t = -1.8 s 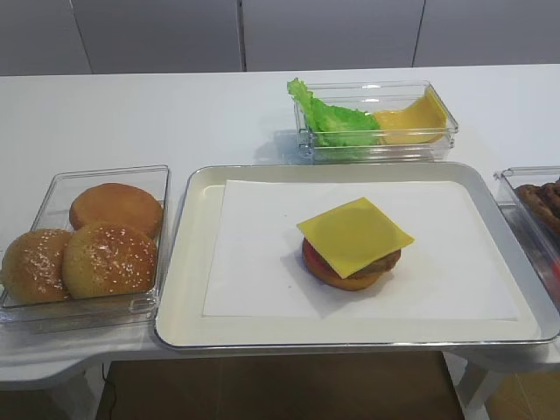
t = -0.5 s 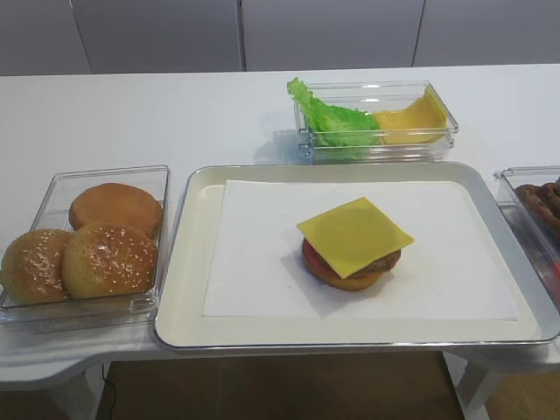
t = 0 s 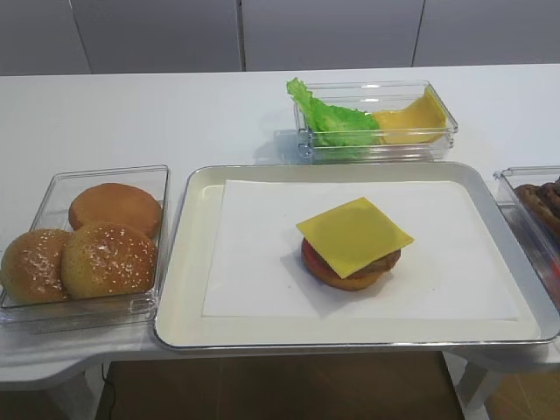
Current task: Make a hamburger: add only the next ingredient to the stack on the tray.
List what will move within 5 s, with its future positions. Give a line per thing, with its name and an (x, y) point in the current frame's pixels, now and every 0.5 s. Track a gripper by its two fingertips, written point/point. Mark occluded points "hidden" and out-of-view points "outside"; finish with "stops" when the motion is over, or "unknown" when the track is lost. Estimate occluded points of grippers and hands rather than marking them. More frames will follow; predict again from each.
sesame top bun: (40, 267) (40, 267) (40, 267) (40, 267) (40, 267) (41, 266) (42, 265) (43, 264) (42, 258) (42, 229) (44, 191)
plain bottom bun: (115, 213) (115, 213) (115, 213) (115, 213) (115, 213) (116, 213) (116, 213) (117, 214) (120, 222) stops
black gripper: outside (21, 209)/(0, 222) (19, 220)/(0, 233) (32, 237)/(0, 251) (42, 247)/(7, 261) (40, 248)/(7, 261) (42, 249)/(8, 260) (43, 247)/(10, 258) (40, 235)/(12, 244) (36, 202)/(11, 211) (34, 163)/(10, 171)

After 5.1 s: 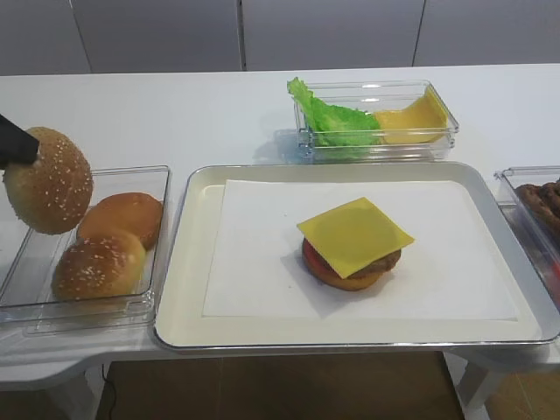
sesame top bun: (48, 180) (94, 152) (183, 153) (300, 176) (358, 187) (369, 190) (375, 212) (374, 212) stops
black gripper: (36, 152)/(12, 161) (76, 120)/(53, 132) (168, 120)/(145, 133) (286, 144)/(264, 158) (344, 155)/(325, 171) (354, 160)/(338, 176) (362, 181)/(344, 195) (361, 181)/(344, 195) (361, 181)/(343, 195) (360, 181)/(341, 195) (357, 178)/(338, 195)

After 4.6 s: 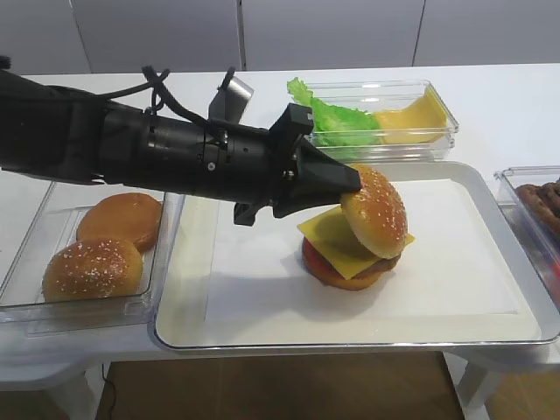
sesame top bun: (374, 211) (370, 211) (365, 211) (357, 214) (356, 219) (354, 223) (352, 228) (350, 232) stops
black gripper: (360, 181)/(340, 195) (356, 176)/(337, 195) (352, 173)/(331, 195) (347, 179)/(318, 202) (343, 192)/(315, 214) (339, 200)/(311, 221) (336, 203)/(305, 224) (331, 204)/(297, 226) (272, 175)/(236, 195) (178, 165)/(147, 183) (38, 179)/(20, 196)

